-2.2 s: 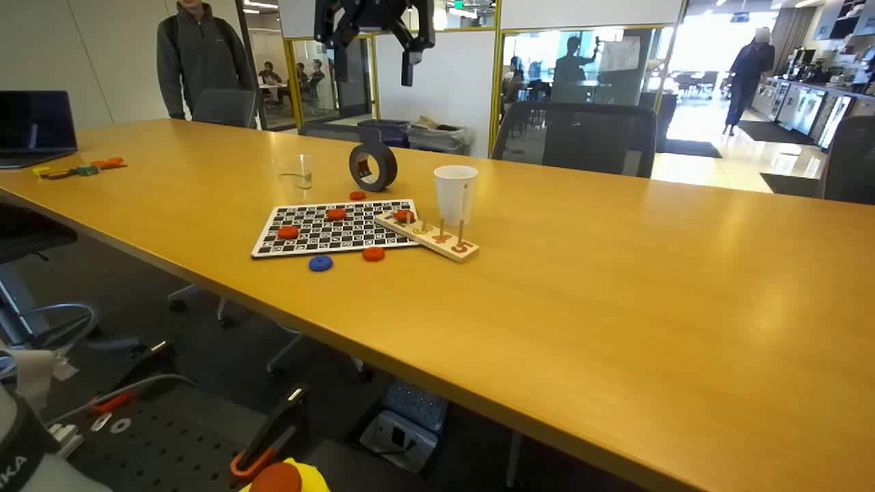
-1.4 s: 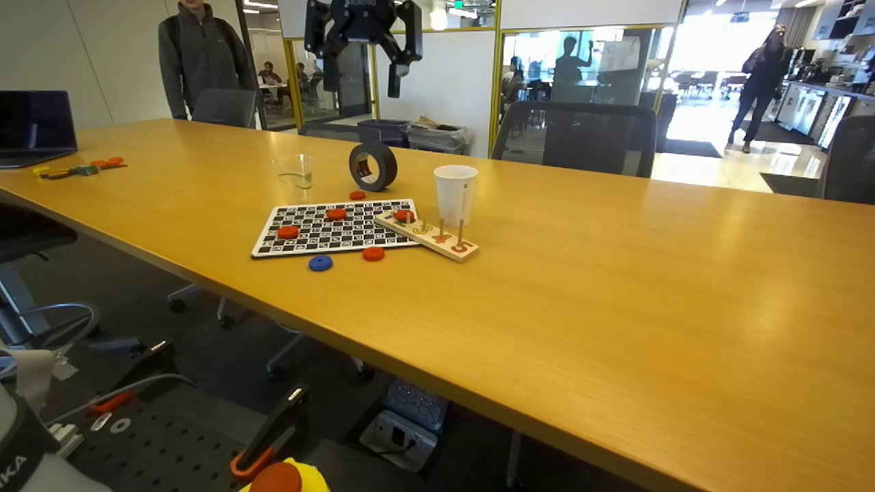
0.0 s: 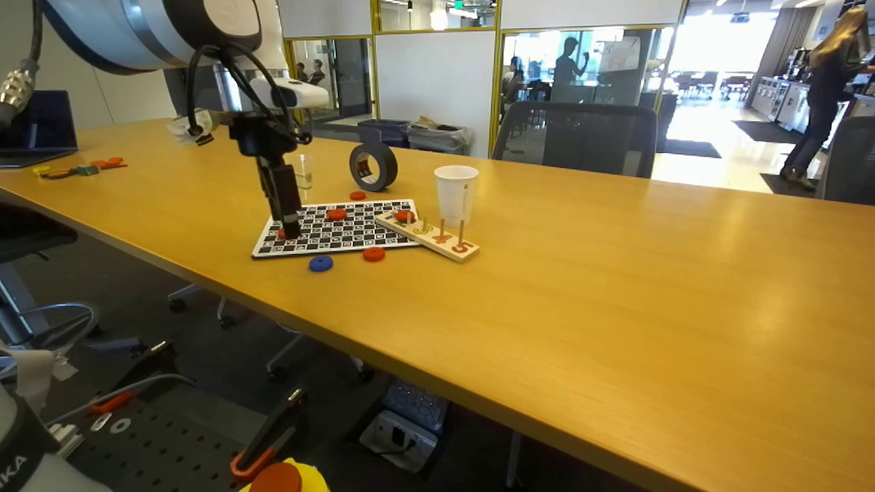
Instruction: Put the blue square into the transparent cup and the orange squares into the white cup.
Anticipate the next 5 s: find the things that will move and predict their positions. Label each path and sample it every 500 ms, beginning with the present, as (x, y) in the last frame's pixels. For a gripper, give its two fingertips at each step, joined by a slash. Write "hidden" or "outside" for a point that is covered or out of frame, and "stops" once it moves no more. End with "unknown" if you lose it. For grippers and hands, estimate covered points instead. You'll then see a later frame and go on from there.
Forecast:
blue disc: (320, 264) (320, 264) (320, 264) (320, 264) (320, 264) (322, 265) (336, 248) (344, 186) (336, 147) (320, 145) (306, 149)
gripper: (294, 234)/(281, 219) (322, 243)/(304, 227) (334, 268)/(316, 246) (332, 277)/(314, 252) (329, 280)/(311, 256) (330, 277)/(318, 263) (339, 261)/(329, 251) (361, 185)/(348, 180) (344, 146)/(329, 143) (332, 148)/(315, 145) (316, 153)/(298, 150)

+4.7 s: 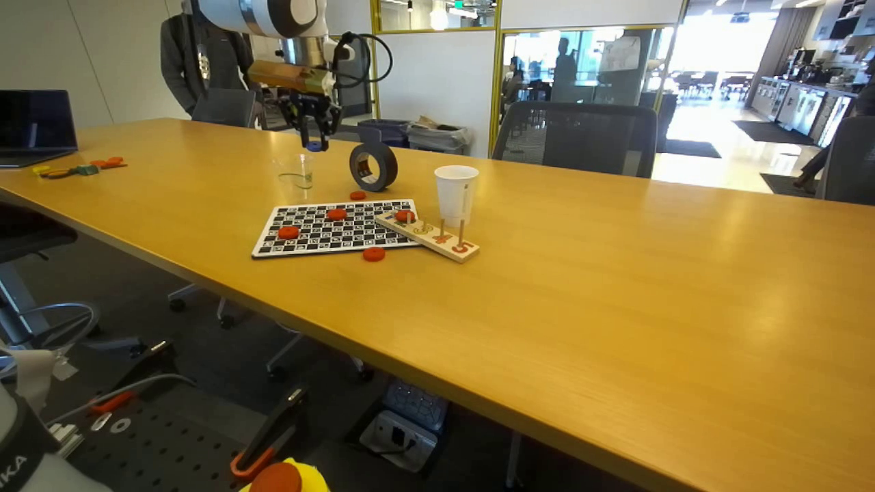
blue disc: (314, 146) (299, 152) (294, 160) (302, 197) stops
gripper: (325, 149)/(308, 147) (309, 156)/(291, 153) (304, 158)/(284, 155) (317, 151)/(279, 144) (351, 143)/(320, 135) (365, 174)/(346, 164) (358, 194)/(350, 184) (359, 197)/(353, 187) (363, 200)/(357, 190) stops

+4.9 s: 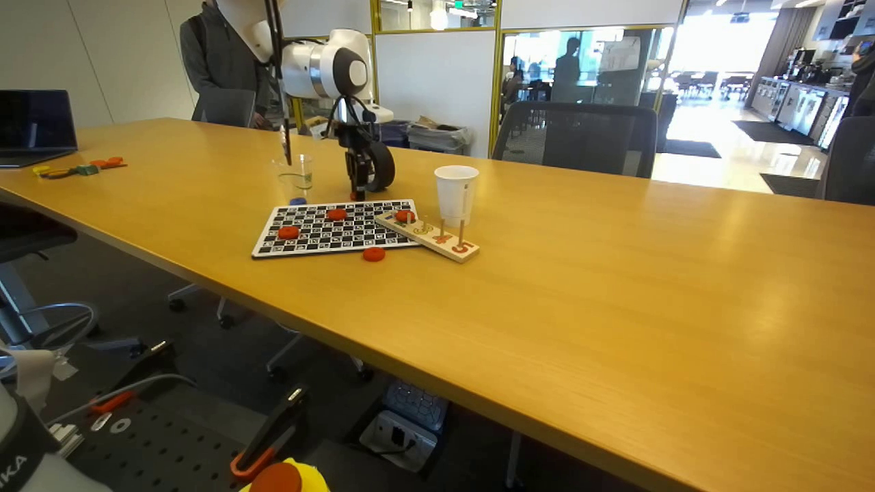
orange disc: (358, 195) (378, 167) (414, 144) (435, 156) (444, 163) (448, 164) hidden hidden hidden hidden hidden
gripper: (361, 200)/(357, 195) (383, 177)/(379, 173) (418, 148)/(414, 144) (440, 161)/(437, 156) (448, 167)/(445, 162) (453, 168)/(450, 163) (456, 171)/(452, 164) (445, 161)/(442, 149) (388, 163)/(397, 151) (360, 183)/(382, 173) (367, 197)/(390, 184)

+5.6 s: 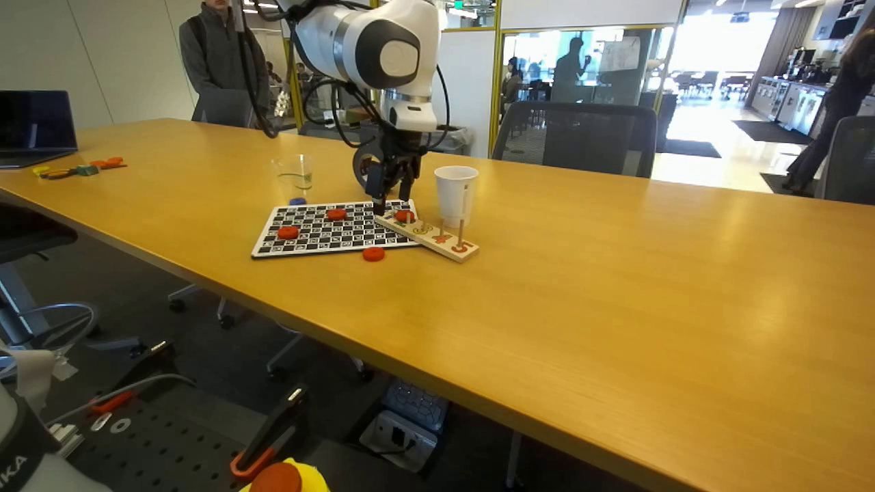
orange disc: (405, 216) (405, 216) (405, 216) (405, 216) (405, 216) (406, 216) (410, 215) (411, 200) (423, 178) (441, 155) (456, 163)
gripper: (380, 215)/(403, 202) (386, 217)/(410, 204) (387, 219)/(414, 206) (390, 220)/(418, 207) (391, 221)/(420, 209) (396, 224)/(418, 215) (403, 222)/(416, 216) (404, 210)/(416, 204) (418, 180)/(429, 173) (437, 156)/(446, 148) (455, 173)/(464, 165)

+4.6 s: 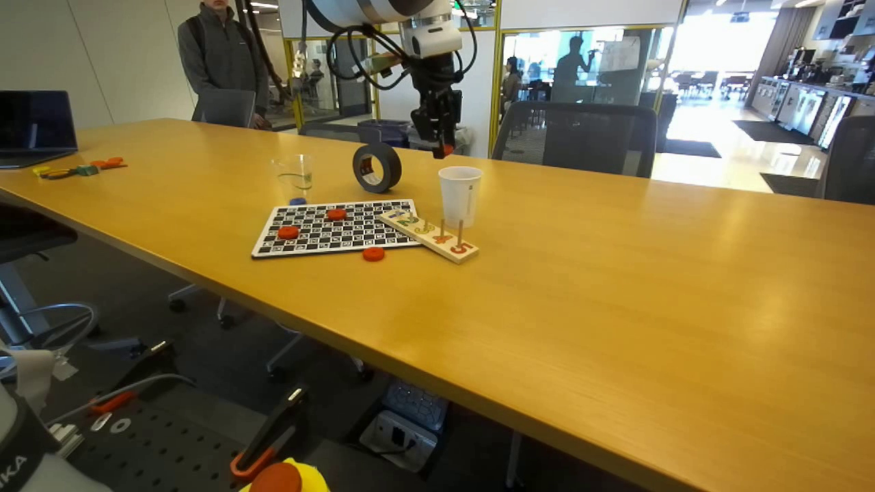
orange disc: (444, 150) (459, 166) hidden hidden hidden hidden hidden hidden hidden hidden hidden
gripper: (441, 158)/(450, 150) (457, 175)/(467, 167) (451, 172)/(468, 157) (397, 160)/(405, 147) (356, 198)/(350, 183) (370, 233)/(343, 219) (391, 248)/(350, 240) (411, 243)/(366, 241) (405, 246)/(359, 242) (404, 250)/(356, 246) (402, 252)/(354, 248)

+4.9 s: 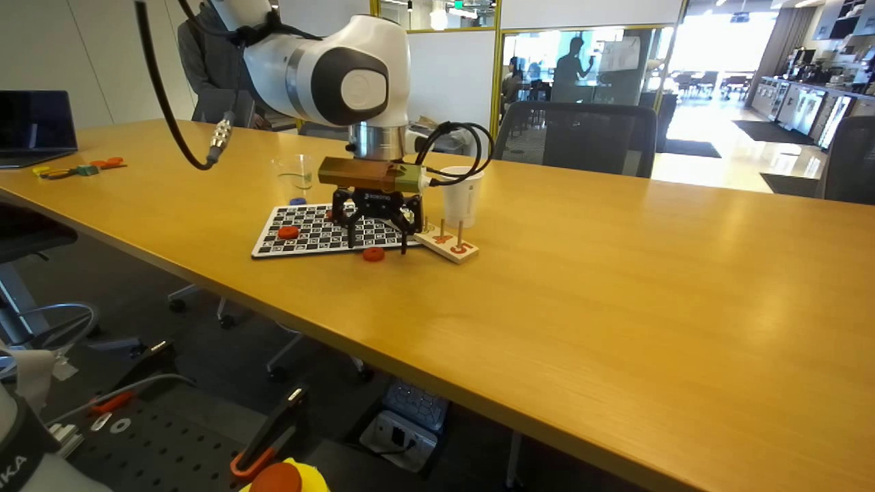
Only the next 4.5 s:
orange disc: (373, 254) (373, 254) (373, 254) (373, 253) (374, 228) (375, 203) (380, 181) (410, 175) (440, 168) (459, 164)
gripper: (402, 252)/(354, 247) (401, 253)/(352, 249) (401, 253)/(352, 250) (399, 254)/(355, 252) (390, 254)/(368, 254) (386, 240)/(364, 240) (391, 176)/(369, 176) (430, 148)/(410, 148) (465, 157)/(447, 156) (472, 165)/(453, 164)

